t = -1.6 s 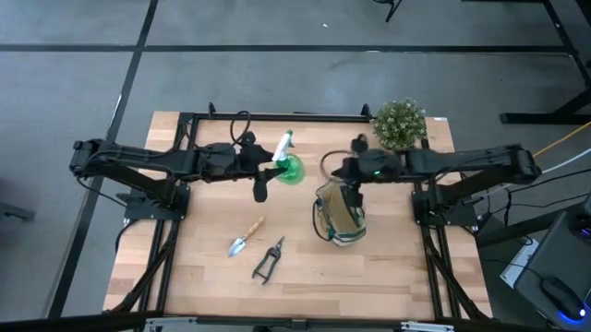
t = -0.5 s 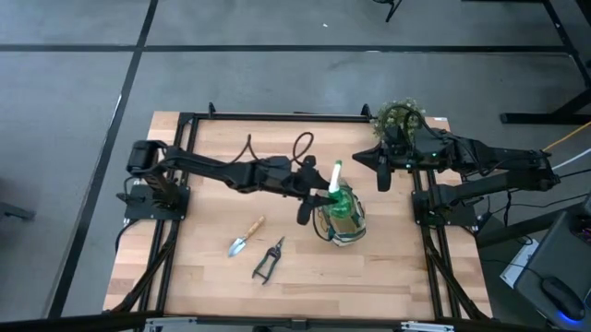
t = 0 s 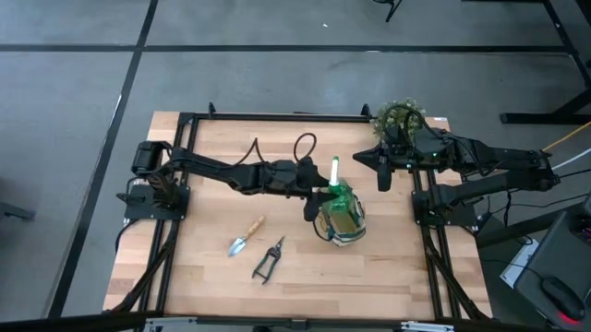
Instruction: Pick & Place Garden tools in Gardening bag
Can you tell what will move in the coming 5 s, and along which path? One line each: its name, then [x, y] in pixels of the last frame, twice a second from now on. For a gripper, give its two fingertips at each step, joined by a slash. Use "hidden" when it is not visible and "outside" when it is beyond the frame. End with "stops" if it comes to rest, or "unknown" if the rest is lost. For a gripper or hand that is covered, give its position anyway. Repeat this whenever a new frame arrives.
green spray bottle: [337, 192] [335, 201] stops
robot's left gripper: [337, 186]/[338, 196] [335, 192]/[337, 202] [332, 191]/[336, 203] [327, 197]/[327, 211] [294, 154]/[297, 170] [279, 139]/[284, 154] [277, 134]/[284, 149] [277, 133]/[284, 147] [280, 140]/[286, 154] [267, 166]/[271, 179] [260, 186]/[262, 200]
robot's right gripper: [354, 156]/[354, 156] [354, 156]/[354, 156] [354, 156]/[354, 156] [354, 157]/[354, 157] [355, 174]/[355, 174] [358, 187]/[358, 187] [369, 191]/[369, 191] [389, 179]/[389, 179] [382, 201]/[382, 201] [380, 204]/[380, 204] [377, 207]/[377, 207]

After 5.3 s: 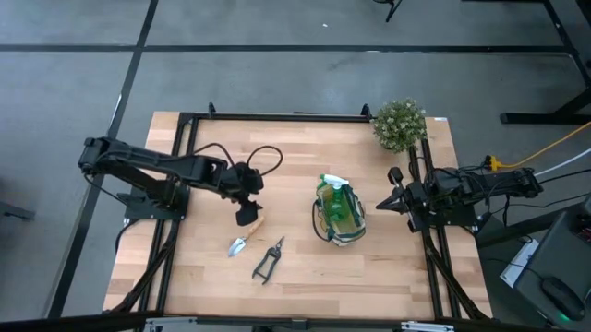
wooden-handled trowel: [245, 238] [245, 238] hidden hidden [240, 230] [247, 218] [257, 195] [271, 169] [289, 141] [295, 118] [292, 110]
robot's left gripper: [258, 194]/[261, 207] [251, 214]/[253, 228] [242, 231]/[246, 245] [246, 228]/[250, 240] [247, 230]/[248, 234] [254, 221]/[254, 224] [259, 198]/[259, 201] [269, 170]/[270, 173] [294, 136]/[295, 139] [297, 120]/[299, 123] [296, 112]/[297, 115]

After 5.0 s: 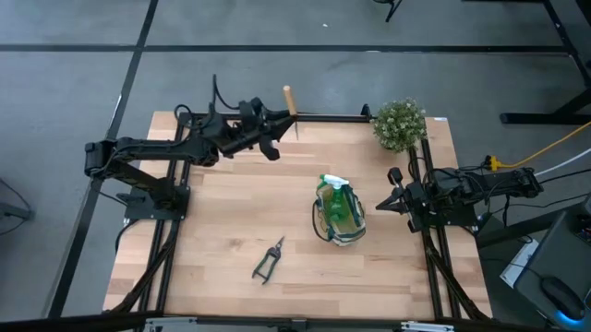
wooden-handled trowel: [292, 110] [295, 124] [302, 130] [325, 156] [344, 192] [343, 195] stops
robot's left gripper: [296, 112]/[297, 115] [300, 125]/[300, 128] [305, 132]/[306, 135] [330, 155]/[330, 157] [348, 196]/[347, 199] [348, 198]/[347, 202] [348, 199]/[347, 204] [348, 193]/[348, 198] [344, 187]/[344, 193] [344, 187]/[343, 196] [343, 181]/[342, 192]

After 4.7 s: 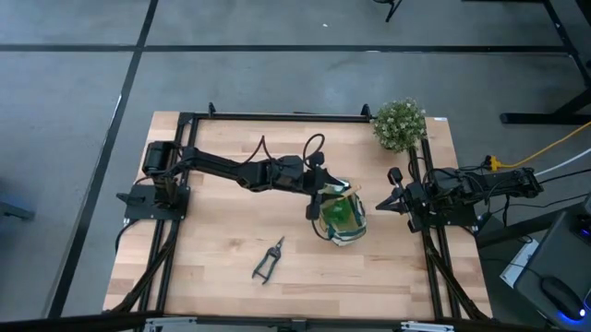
robot's left gripper: [344, 186]/[343, 196] [341, 179]/[341, 191] [327, 180]/[326, 192] [311, 199]/[309, 210] [280, 219]/[277, 229] [275, 219]/[271, 228] [286, 206]/[282, 214] [294, 208]/[294, 216] [298, 217]/[300, 225] [292, 229]/[295, 237] [263, 254]/[266, 262]

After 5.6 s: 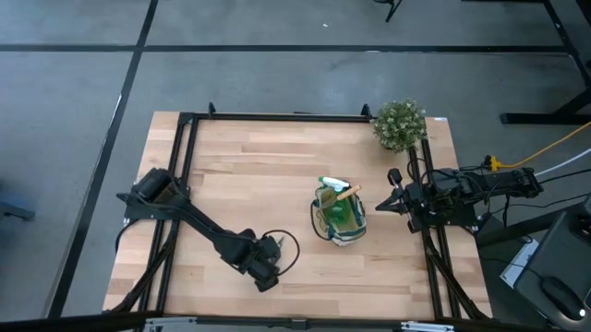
dark green pruning shears: [269, 262] [269, 262] [272, 259] [275, 257] [281, 244] [283, 219] [292, 203] [307, 194] [322, 186] [332, 188] [339, 196]
robot's left gripper: [263, 256]/[267, 264] [262, 255]/[265, 261] [264, 258]/[264, 259] [268, 253]/[268, 254] [275, 239]/[276, 241] [283, 213]/[284, 214] [291, 185]/[292, 186] [314, 172]/[315, 174] [322, 180]/[322, 182] [334, 190]/[335, 192] [343, 207]/[343, 209]

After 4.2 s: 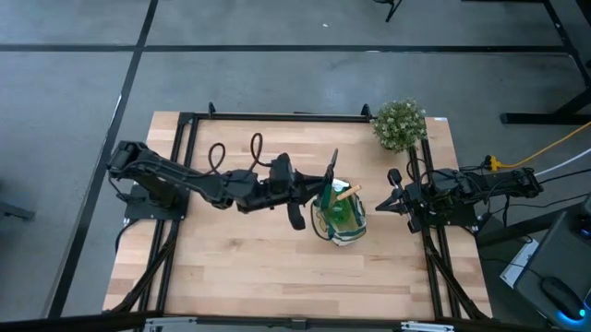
wooden-handled trowel: [339, 197] [339, 197] [339, 197] [339, 197] [339, 198] [339, 204] [340, 208] stops
dark green pruning shears: [328, 183] [335, 191] [341, 200] [348, 207] [351, 208] [347, 198] [344, 202] stops
robot's left gripper: [327, 179]/[327, 181] [336, 194]/[337, 195] [347, 204]/[346, 206] [350, 195]/[349, 197] [350, 198]/[350, 200] [345, 192]/[346, 194] [343, 191]/[347, 195] [343, 190]/[349, 198] [334, 169]/[339, 179] [333, 171]/[336, 181] [316, 178]/[318, 187]

